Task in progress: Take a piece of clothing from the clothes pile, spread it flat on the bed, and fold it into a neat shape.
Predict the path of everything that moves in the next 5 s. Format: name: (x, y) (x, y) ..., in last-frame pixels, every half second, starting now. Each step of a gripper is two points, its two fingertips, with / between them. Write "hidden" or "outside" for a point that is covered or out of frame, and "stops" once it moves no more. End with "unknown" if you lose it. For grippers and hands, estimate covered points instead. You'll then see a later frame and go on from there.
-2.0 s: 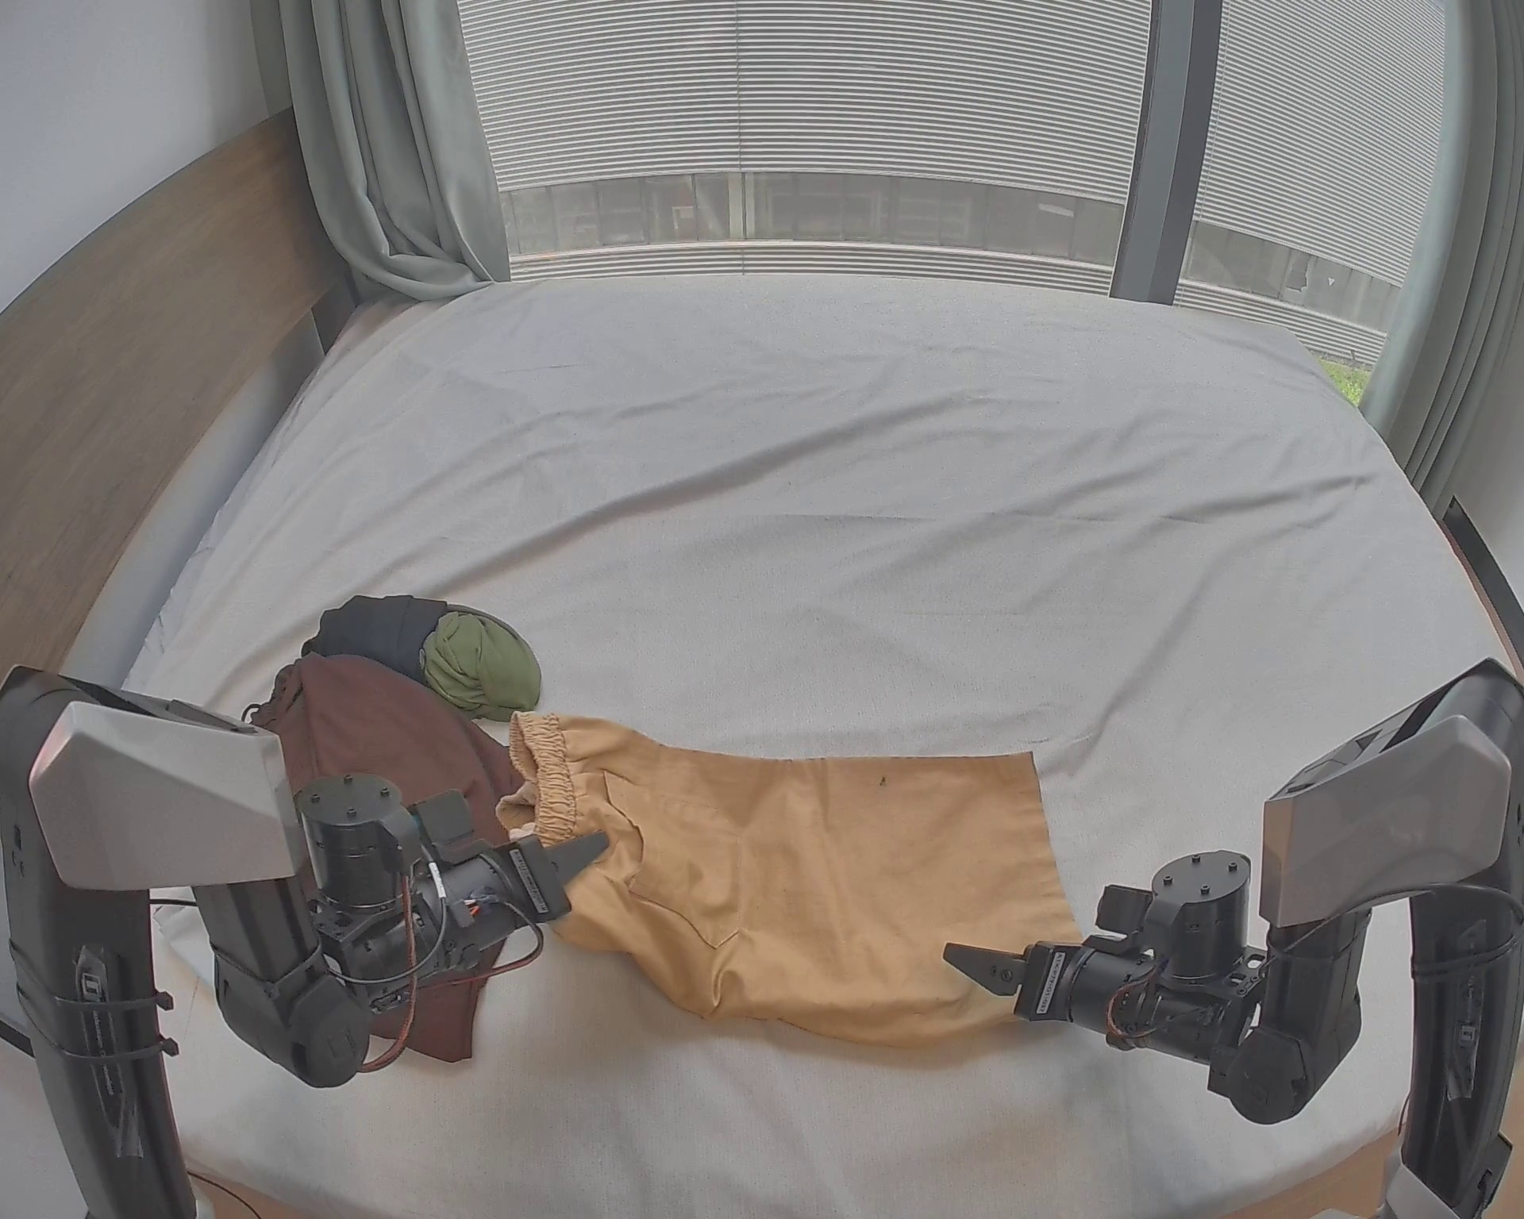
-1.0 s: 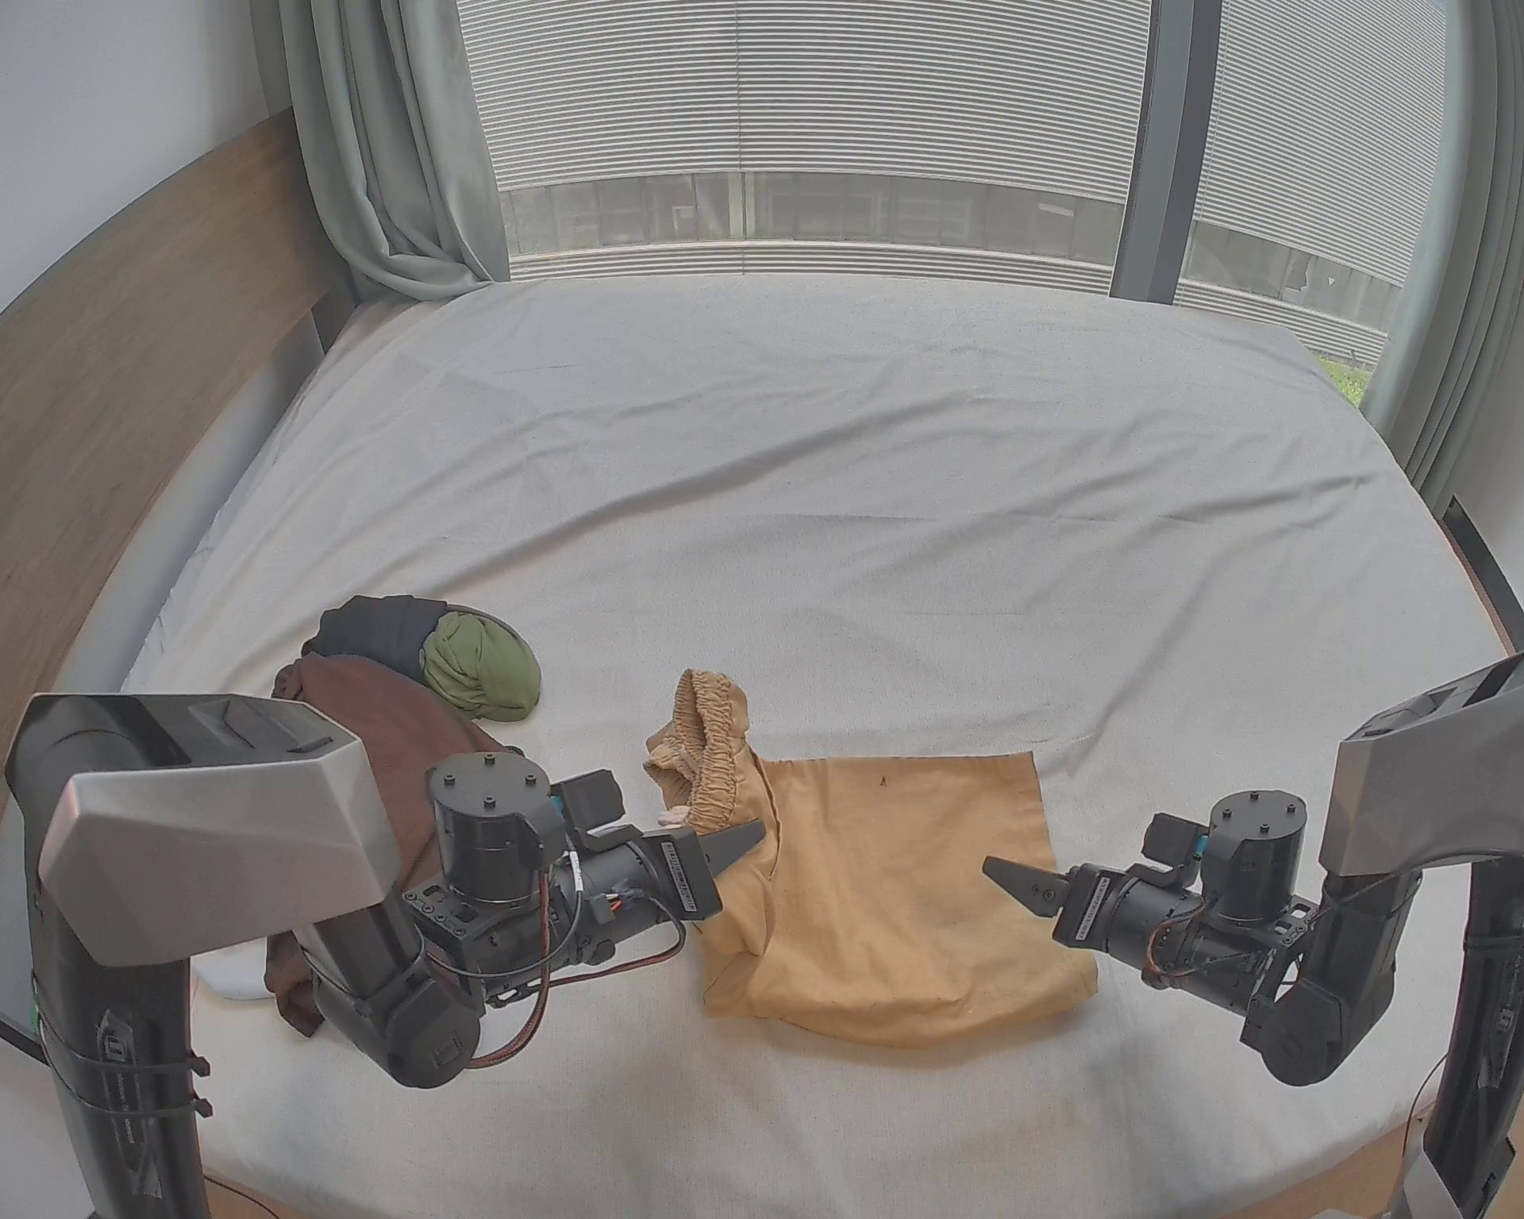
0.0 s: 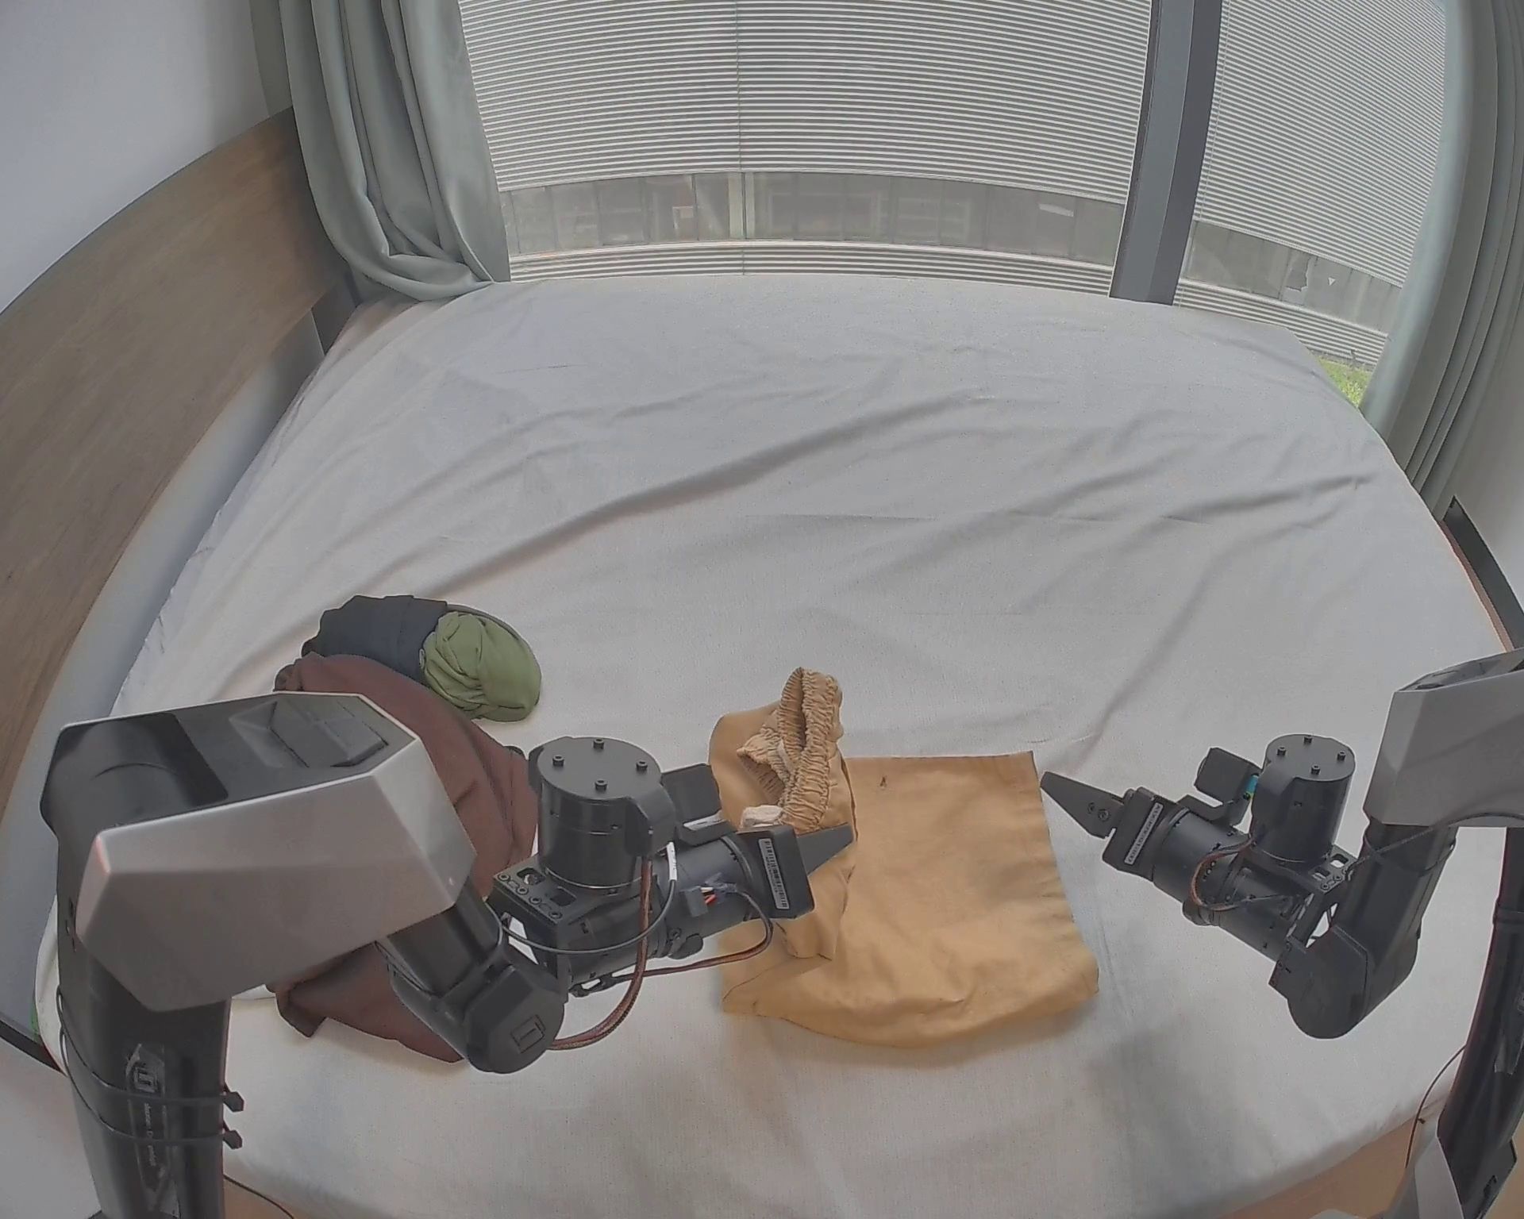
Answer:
tan drawstring shorts: (895, 881) (909, 883) (920, 885) (925, 887) (925, 897) stops
robot's left gripper: (826, 830)/(846, 828) (881, 833)/(901, 831) (934, 847)/(955, 846) (948, 857)/(969, 856) (929, 840)/(1037, 832) (857, 848)/(965, 839) (690, 806)/(789, 798) (598, 849)/(692, 846) (592, 853)/(686, 852) (596, 856)/(690, 855) (603, 864)/(696, 864)
robot's right gripper: (1050, 774)/(1120, 802) (1065, 759)/(1132, 790) (1086, 737)/(1150, 771) (1089, 734)/(1153, 768) (1088, 738)/(1152, 772) (1075, 769)/(1141, 800) (1050, 808)/(1118, 834) (987, 809)/(1060, 827) (983, 804)/(1055, 821) (1009, 822)/(1024, 826) (1056, 811)/(1062, 812)

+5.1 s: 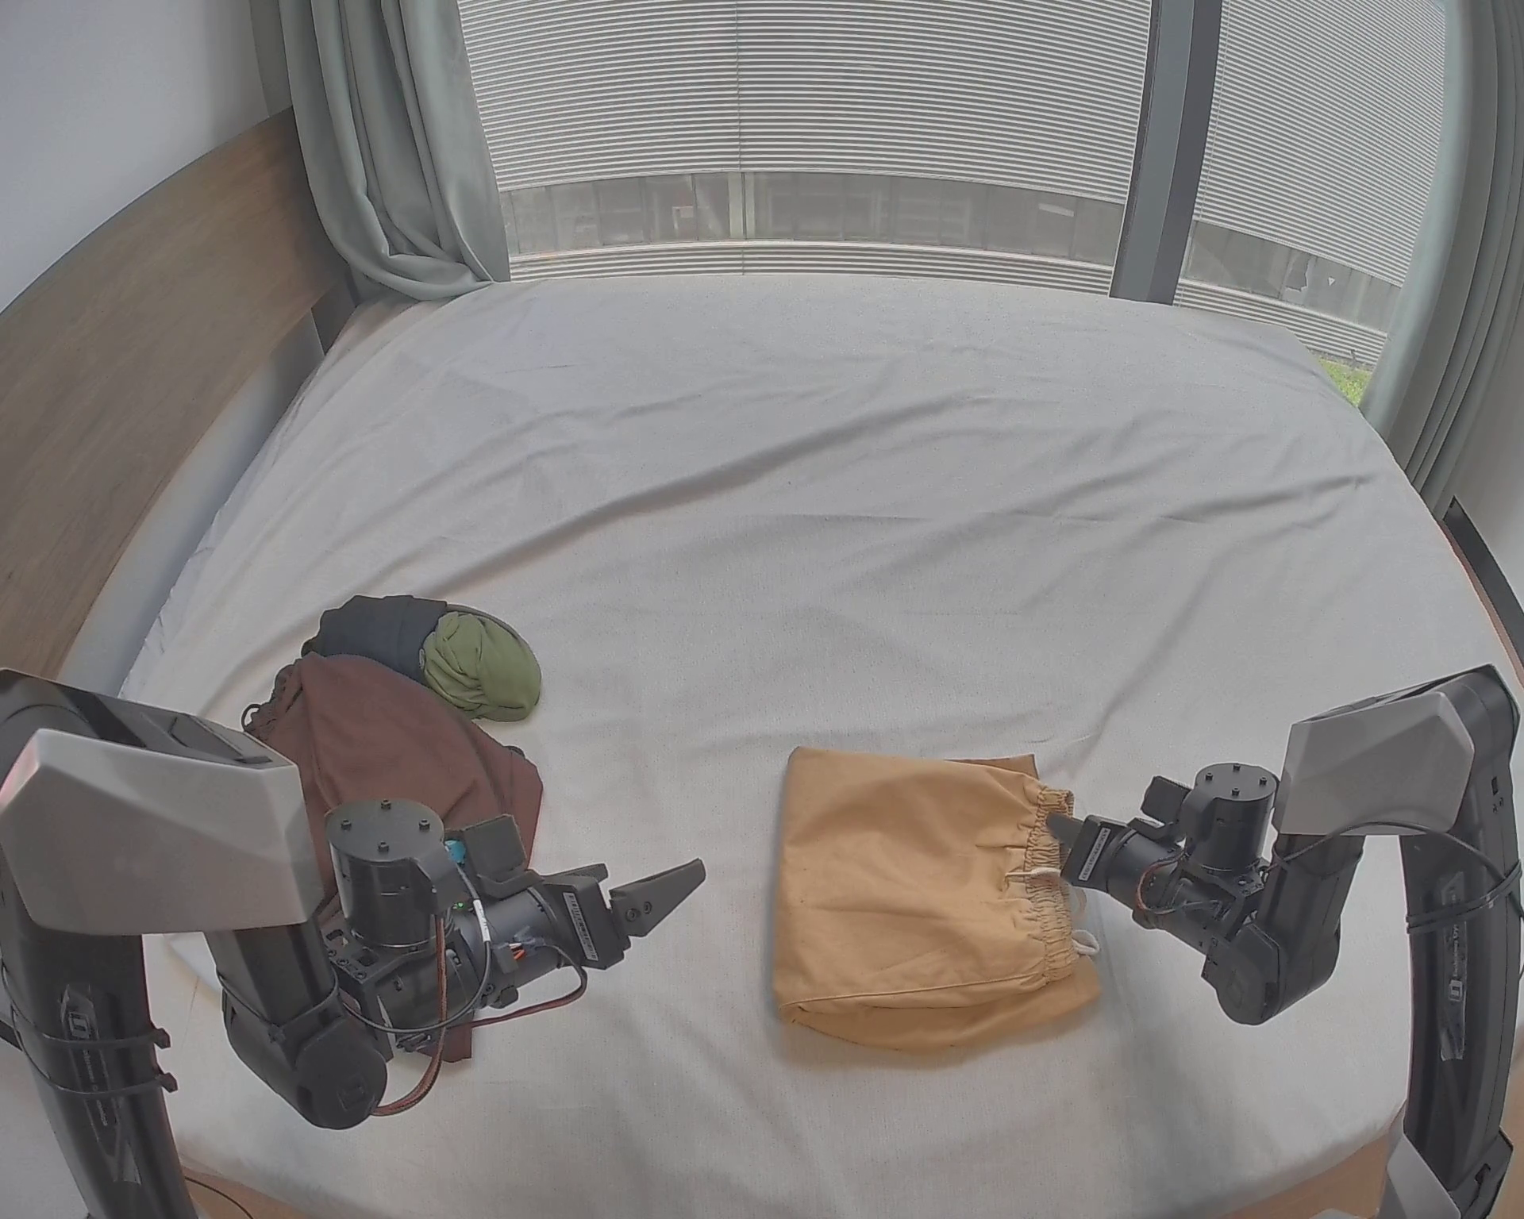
robot's left gripper: (604, 866)/(698, 867) (607, 872)/(700, 874) (608, 873)/(702, 875) (609, 877)/(703, 879) (611, 882)/(704, 885) (615, 885)/(709, 888) (615, 886)/(710, 889) (615, 885)/(709, 888) (610, 881)/(705, 886) (551, 858)/(654, 916) (519, 866)/(618, 942)
robot's right gripper: (1057, 813)/(1062, 814) (1030, 823)/(1104, 836) (1036, 903)/(1113, 913) (999, 942)/(1075, 956) (1002, 942)/(1078, 956) (1007, 944)/(1081, 959) (989, 946)/(1061, 966) (962, 941)/(1033, 963) (991, 951)/(1006, 956) stops

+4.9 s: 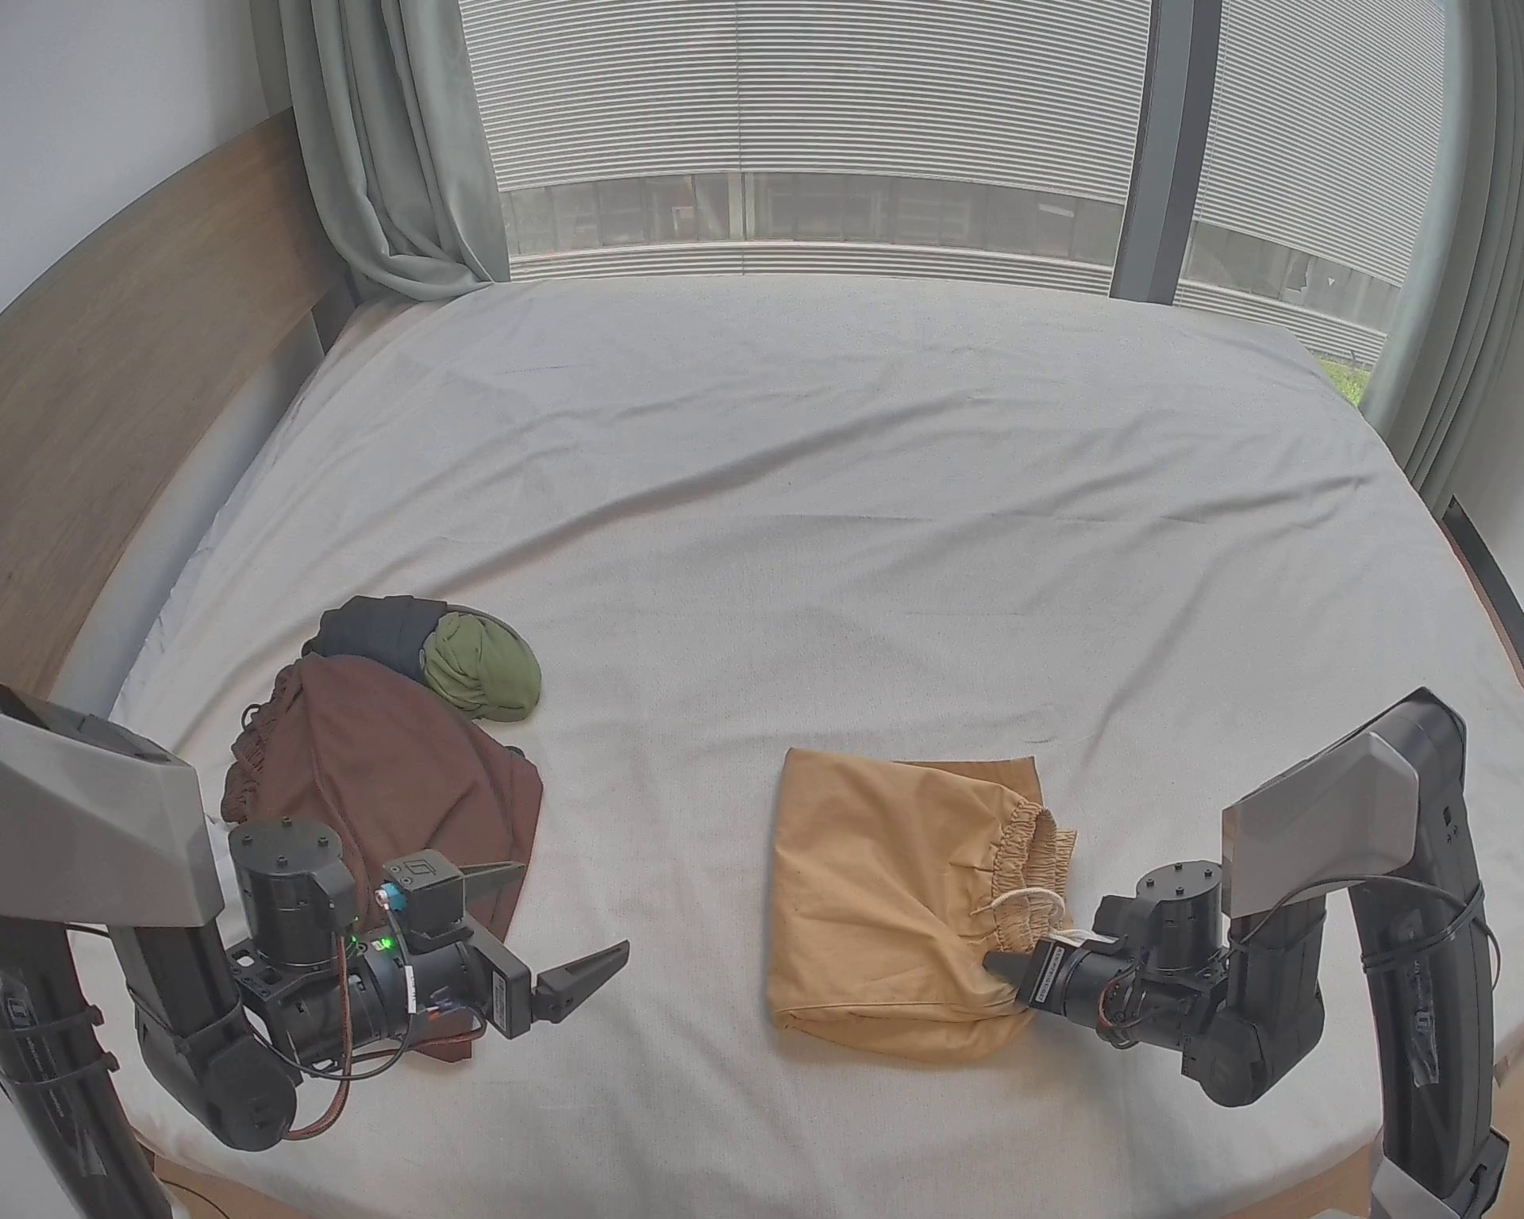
tan drawstring shorts: (912, 902) (905, 900) (895, 879) (882, 843) (866, 787) (847, 735) (825, 696) (806, 674) (799, 649) (798, 615) (792, 612)
robot's left gripper: (524, 868)/(623, 946) (501, 865)/(599, 938) (502, 876)/(600, 951) (510, 892)/(606, 969) (511, 894)/(607, 971) (515, 904)/(610, 980) stops
robot's right gripper: (991, 955)/(1007, 960) (984, 941)/(1000, 946) (953, 881)/(969, 885) (937, 809)/(952, 813) (915, 734)/(929, 739) (890, 670)/(903, 676) (863, 628)/(877, 636) (841, 605)/(855, 613) (840, 569)/(855, 579) (840, 545)/(855, 555) (825, 538)/(839, 547)

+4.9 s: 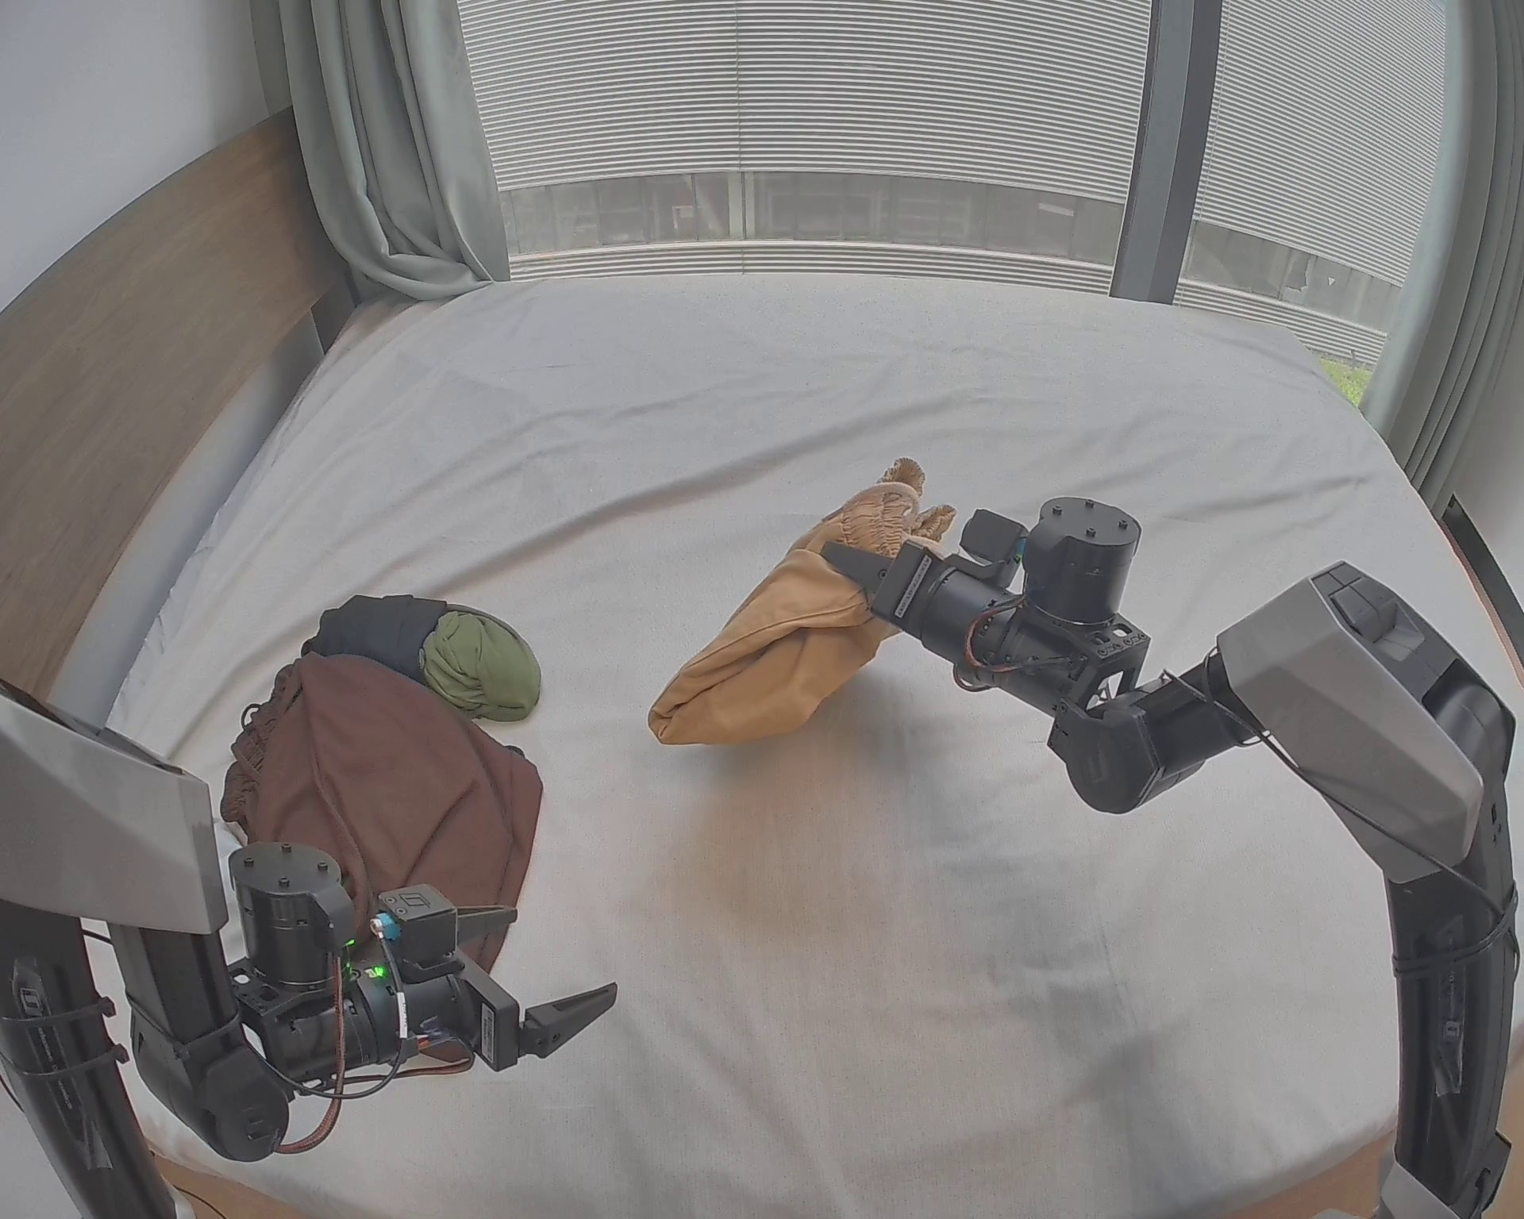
tan drawstring shorts: (798, 619) (771, 586) (794, 643) (817, 700) (822, 721) stops
robot's right gripper: (830, 546)/(845, 555) (804, 514)/(819, 523) (816, 609)/(831, 614) (889, 697)/(903, 701) (900, 746)/(921, 752) (950, 712)/(1011, 730) (947, 638)/(1011, 658) (892, 665)/(957, 680) (860, 702)/(926, 713) (865, 731)/(930, 741) (889, 698)/(956, 708)

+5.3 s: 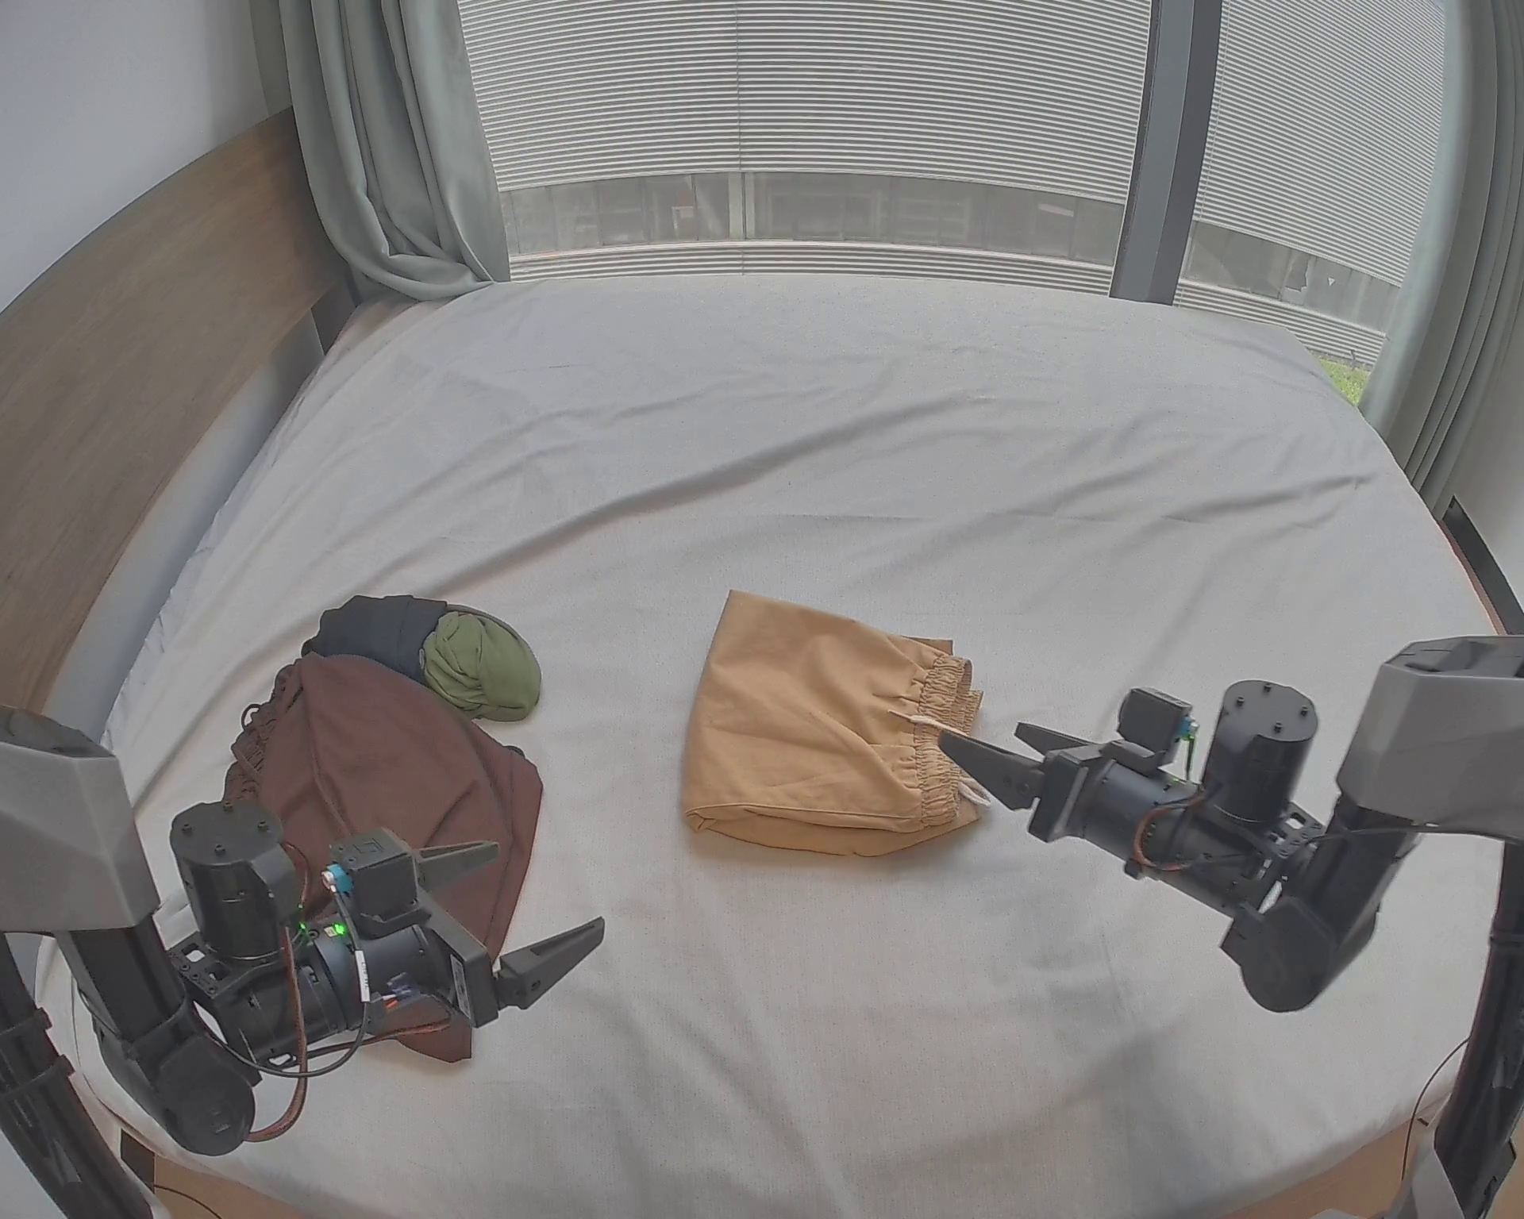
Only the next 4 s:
robot's left gripper: (497, 848)/(597, 924) (436, 806)/(543, 896) (406, 771)/(516, 871) (347, 796)/(451, 914) (210, 914)/(308, 1043) (136, 1002)/(243, 1133) (68, 1017)/(176, 1080) stops
robot's right gripper: (946, 731)/(1021, 726) (1104, 807)/(1176, 755) (1235, 770)/(1294, 714) (1381, 755)/(1429, 714) (1440, 951)/(1490, 888) (1418, 1060)/(1481, 970) (1458, 995)/outside (1457, 997)/outside (1443, 1011)/(1520, 960)

